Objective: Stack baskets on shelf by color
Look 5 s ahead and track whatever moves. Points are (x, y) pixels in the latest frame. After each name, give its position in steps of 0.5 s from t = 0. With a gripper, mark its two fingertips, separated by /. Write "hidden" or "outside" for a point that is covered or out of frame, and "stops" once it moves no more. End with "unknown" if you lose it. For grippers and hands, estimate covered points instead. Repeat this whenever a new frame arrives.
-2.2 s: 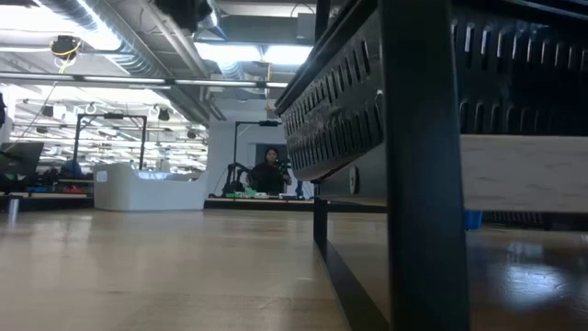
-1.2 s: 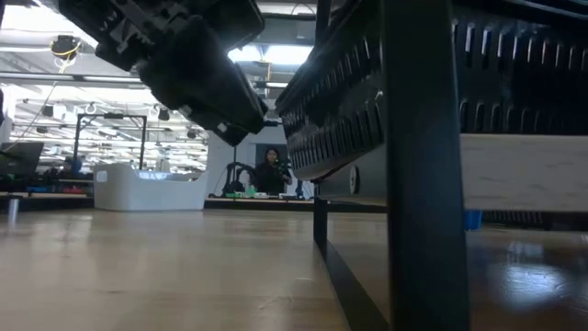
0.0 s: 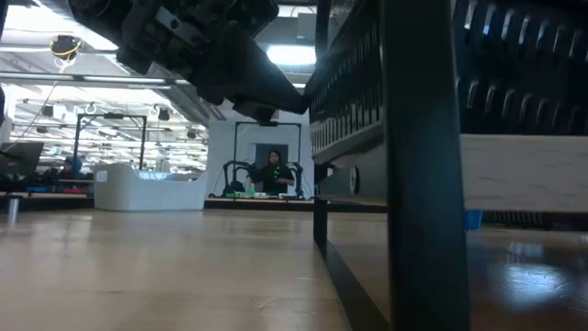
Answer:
black slotted basket: (437, 71) (434, 85) stops
white plastic basket: (150, 188) (150, 188) (150, 188) (150, 188) (150, 188) (150, 188) (150, 188) (152, 188) (183, 188) (223, 187) (253, 180)
robot's left gripper: (301, 103)/(297, 99) (256, 92)/(253, 88) (195, 91)/(197, 89) (181, 113)/(184, 111) (175, 145)/(178, 144) (181, 169)/(184, 168) (174, 174)/(177, 173) (169, 190)/(171, 189) (165, 196)/(165, 196) (169, 198)/(169, 198) (214, 190)/(213, 190)
robot's right gripper: outside outside outside outside outside outside (398, 1)/(398, 1) stops

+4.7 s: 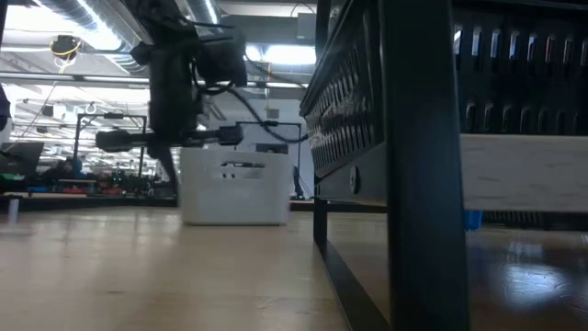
white plastic basket: (236, 187) (264, 176) (266, 181) (257, 187) (254, 188) (254, 188) (254, 188) (254, 188) (254, 188) (254, 188) (274, 133)
robot's left gripper: (182, 198)/(182, 198) (219, 187)/(213, 188) (224, 177)/(219, 179) (218, 161)/(213, 163) (223, 119)/(220, 120) (203, 58)/(202, 58) (195, 46)/(195, 45) stops
robot's right gripper: (398, 2)/(398, 2) (398, 2)/(398, 2) (398, 2)/(398, 2) (398, 2)/(398, 2) (397, 2)/(397, 2) outside (325, 46)/(336, 54) (298, 107)/(311, 114) (294, 148)/(308, 153) (290, 182)/(301, 185) (300, 146)/(300, 146)

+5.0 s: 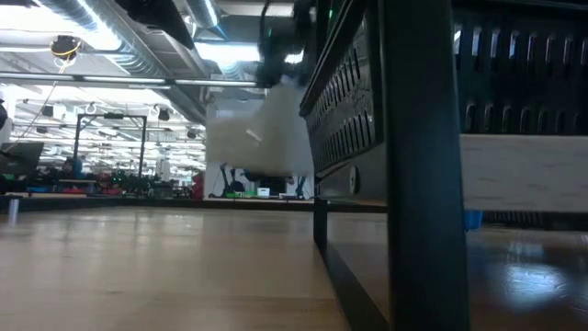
white plastic basket: (274, 133) (322, 39) hidden hidden hidden hidden hidden hidden hidden hidden hidden
robot's left gripper: (195, 44)/(194, 44) (195, 44)/(194, 44) (206, 27)/(206, 26) (216, 8)/(215, 7) (221, 25)/(221, 24) (232, 32)/(232, 32) (244, 52)/(244, 51) (246, 57)/(246, 57) stops
robot's right gripper: (300, 146)/(300, 146) (354, 61)/(354, 61) outside outside outside outside outside outside outside outside outside

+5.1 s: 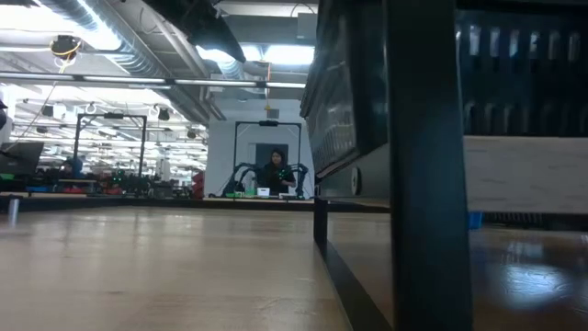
robot's right gripper: outside outside outside outside outside outside (507, 46)/(519, 49) (517, 53)/(529, 58) (550, 44)/(564, 49) outside outside/(583, 3)

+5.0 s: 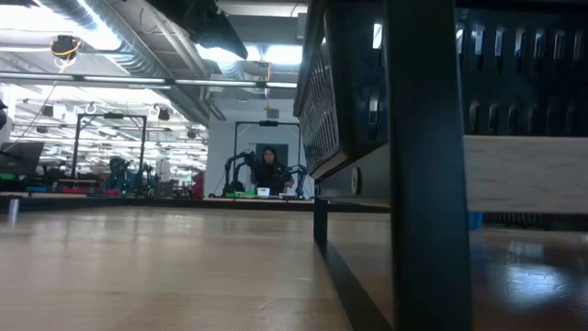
black slotted basket: (418, 85) (418, 85) (418, 85) (418, 85) (409, 84) (380, 84) (329, 83) stops
blue slotted basket: hidden hidden hidden hidden hidden (579, 77) (556, 72) stops
robot's right gripper: outside/(583, 3) outside outside outside outside outside (581, 16)/(574, 23) (586, 11)/(584, 15) (586, 13)/(586, 13) outside/(586, 14) outside

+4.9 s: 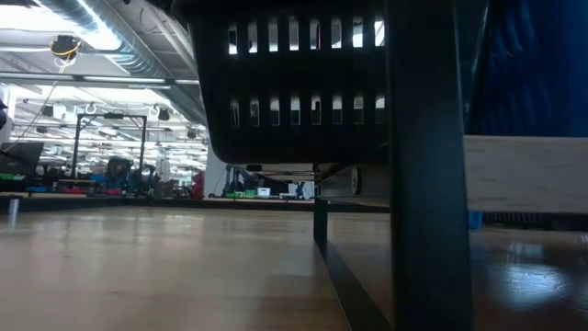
black slotted basket: (329, 83) (329, 83) (304, 88) (291, 91) (282, 93) (273, 96) (273, 95) (273, 95) (278, 90) (305, 82) (335, 81)
blue slotted basket: (556, 72) (556, 72) (541, 71) (533, 71) (526, 71) (519, 71) (518, 71) (517, 71) (523, 71) (546, 71) (565, 71)
robot's left gripper: (251, 43)/(250, 41) (251, 42)/(250, 41) (251, 42)/(250, 41) (251, 42)/(250, 41) (251, 42)/(250, 41) (248, 46)/(248, 45) (193, 87)/(190, 83) (157, 133)/(151, 126) (190, 143)/(183, 134) (236, 102)/(228, 94) (276, 105)/(269, 96)
robot's right gripper: outside outside (563, 3)/(563, 3) (565, 0)/(560, 5) outside outside outside outside outside outside outside

